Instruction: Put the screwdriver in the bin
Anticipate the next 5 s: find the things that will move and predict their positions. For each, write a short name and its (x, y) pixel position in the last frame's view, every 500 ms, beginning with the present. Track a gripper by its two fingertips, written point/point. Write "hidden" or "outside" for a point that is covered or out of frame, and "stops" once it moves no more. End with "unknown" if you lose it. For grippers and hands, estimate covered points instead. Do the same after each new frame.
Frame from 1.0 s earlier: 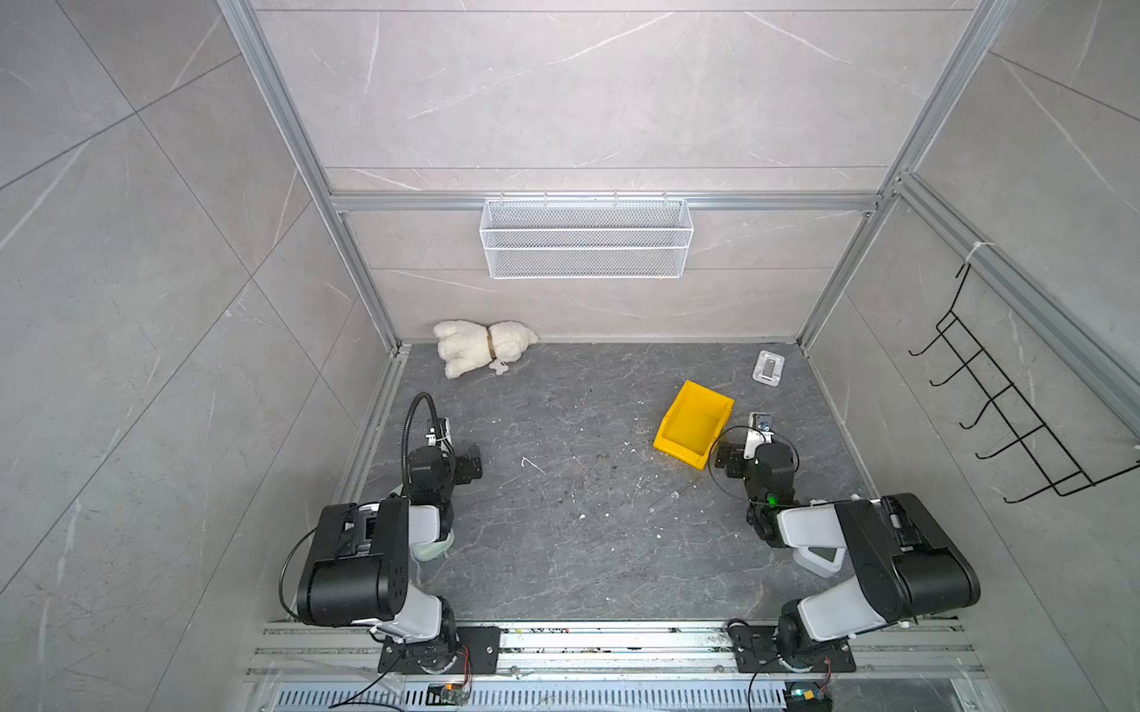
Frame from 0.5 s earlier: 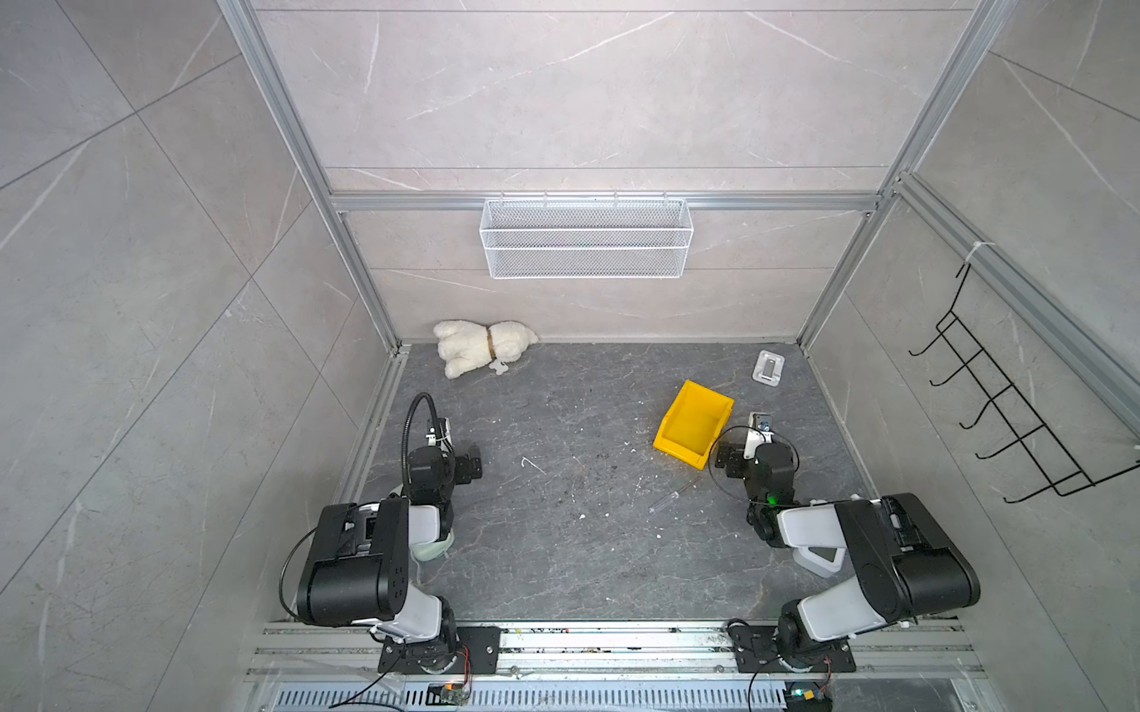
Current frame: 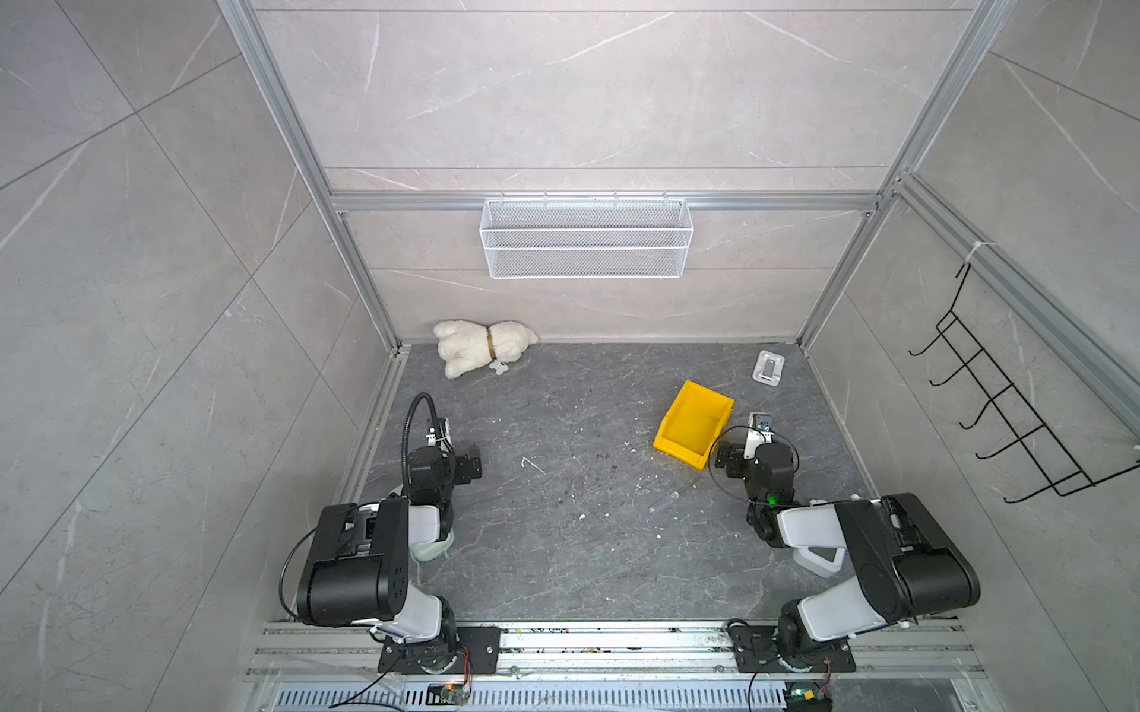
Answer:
left gripper: (474, 445)/(433, 445) (505, 432)/(461, 424) (533, 469)/(497, 446) (540, 488)/(508, 462) (540, 491)/(509, 465) (540, 492)/(509, 465) (540, 493)/(509, 466) (542, 494)/(511, 468) (561, 493)/(530, 466) (585, 486)/(554, 459) (588, 482)/(558, 455)
right gripper: (723, 440)/(764, 440) (729, 435)/(772, 437) (702, 471)/(740, 474) (665, 512)/(697, 513) (654, 505)/(680, 508) (655, 497)/(673, 505) (662, 497)/(672, 504) (663, 499)/(672, 505) (664, 477)/(673, 482) (672, 437)/(681, 441) (676, 425)/(686, 429)

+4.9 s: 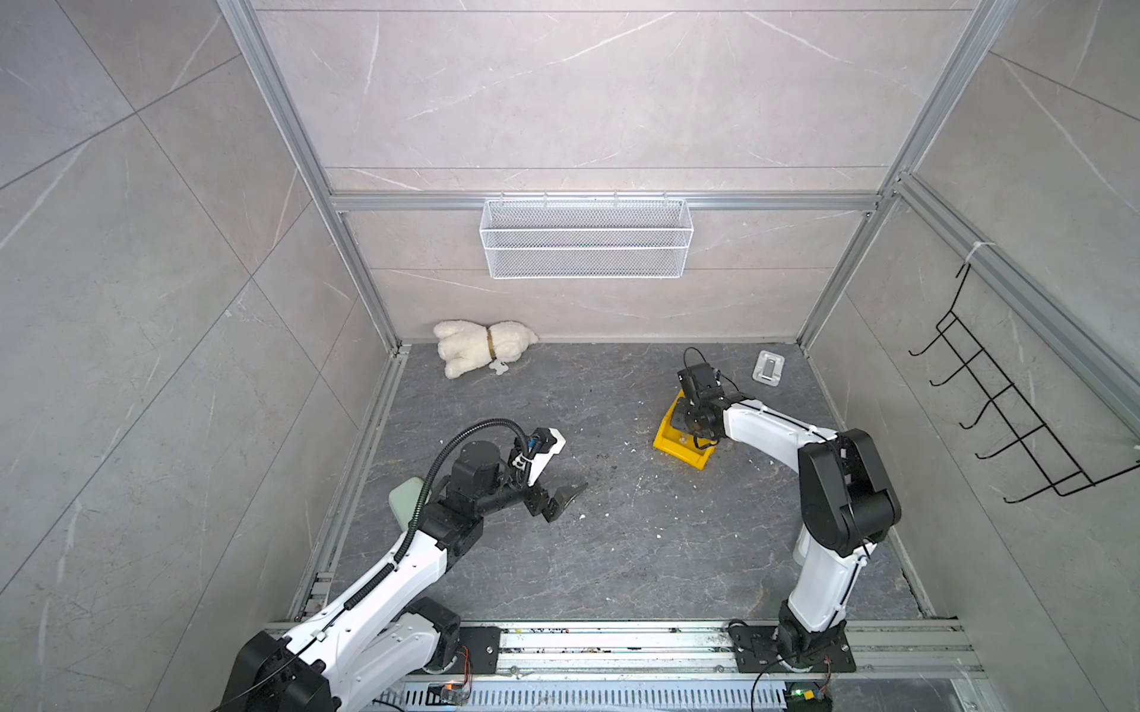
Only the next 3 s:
left gripper: (588, 482)/(558, 456) (588, 481)/(558, 454) (566, 466)/(529, 446) (497, 469)/(456, 463) (479, 462)/(436, 462) (475, 451)/(433, 451) (474, 447)/(433, 447)
right gripper: (677, 425)/(686, 429) (673, 425)/(688, 429) (676, 421)/(702, 424) (706, 435)/(744, 436) (718, 449)/(759, 449) (718, 443)/(761, 443) (718, 440)/(761, 440)

